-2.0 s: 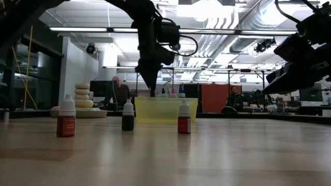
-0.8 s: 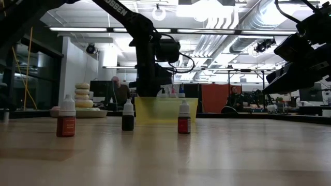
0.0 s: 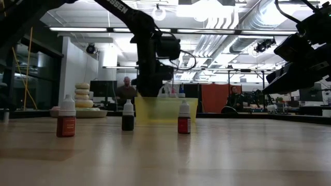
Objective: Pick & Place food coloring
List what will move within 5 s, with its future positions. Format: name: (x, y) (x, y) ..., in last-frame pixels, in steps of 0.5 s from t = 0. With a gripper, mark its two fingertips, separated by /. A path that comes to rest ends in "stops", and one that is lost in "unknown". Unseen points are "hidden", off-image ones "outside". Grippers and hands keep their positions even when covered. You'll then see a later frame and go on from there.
left gripper: (154, 107)/(148, 107) (166, 69)/(161, 71) (140, 39)/(137, 39) (106, 46)/(106, 45) (73, 60)/(75, 60) (53, 73)/(59, 71) (76, 82)/(86, 77) (70, 95)/(84, 94) (69, 101)/(77, 100) (70, 105)/(69, 104) (70, 110)/(62, 108)

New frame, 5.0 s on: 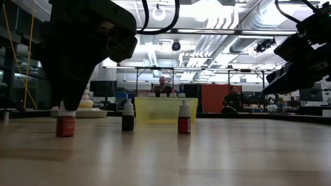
orange-red food coloring bottle with white cap: (66, 117) (63, 99) (73, 58) (72, 39) (65, 29) (94, 56) (122, 71) (145, 71) (159, 83) (161, 99) (161, 109)
left gripper: (70, 110)/(62, 108) (66, 91)/(59, 90) (75, 50)/(69, 51) (72, 32)/(67, 33) (63, 23)/(59, 24) (93, 52)/(90, 53) (123, 67)/(120, 68) (146, 68)/(143, 68) (160, 79)/(157, 79) (162, 96)/(159, 96) (163, 105)/(160, 105)

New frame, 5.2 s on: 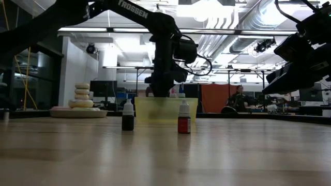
left gripper: (163, 108)/(160, 108) (163, 108)/(160, 108) (164, 108)/(160, 108) (165, 108)/(159, 108) (165, 103)/(159, 103) (168, 73)/(163, 74) (157, 36)/(153, 37) (117, 12)/(115, 12) (76, 28)/(80, 28) (81, 54)/(96, 63) (117, 77)/(128, 80)

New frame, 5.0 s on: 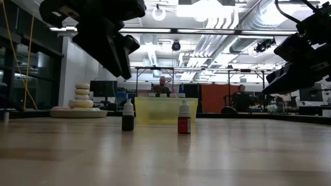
black food coloring bottle with white cap: (128, 116) (128, 116) (128, 116) (128, 116) (128, 116) (128, 116) (128, 116) (128, 116) (128, 114) (128, 103) (121, 43)
left gripper: (117, 77)/(128, 80) (119, 67)/(134, 75) (121, 94)/(137, 97) (122, 102)/(138, 104) (121, 109)/(138, 109) (122, 112)/(138, 112) (124, 114)/(137, 114) (126, 116)/(136, 116) (126, 114)/(135, 114) (126, 104)/(134, 103) (120, 44)/(126, 46)

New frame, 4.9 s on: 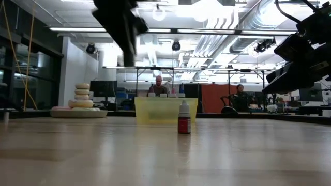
black food coloring bottle with white cap: (129, 52) (87, 7) (90, 1) (144, 17) (161, 61) (174, 84) (171, 101) (172, 106) (172, 111) stops
left gripper: (128, 53)/(134, 55) (86, 5)/(94, 9) outside (143, 14)/(141, 15) (163, 59)/(159, 60) (175, 82)/(172, 82) (172, 98)/(169, 98) (174, 104)/(171, 104) (174, 109)/(171, 109) stops

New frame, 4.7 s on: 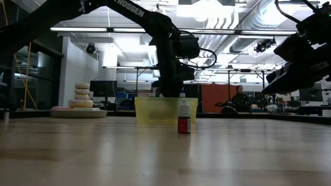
left gripper: (173, 111)/(170, 111) (174, 110)/(169, 110) (176, 106)/(169, 107) (178, 83)/(172, 84) (168, 38)/(164, 40) (133, 16)/(137, 17) (120, 20)/(130, 22) (140, 36)/(148, 36) (166, 60)/(169, 58) (175, 84)/(178, 81) (181, 103)/(183, 99)

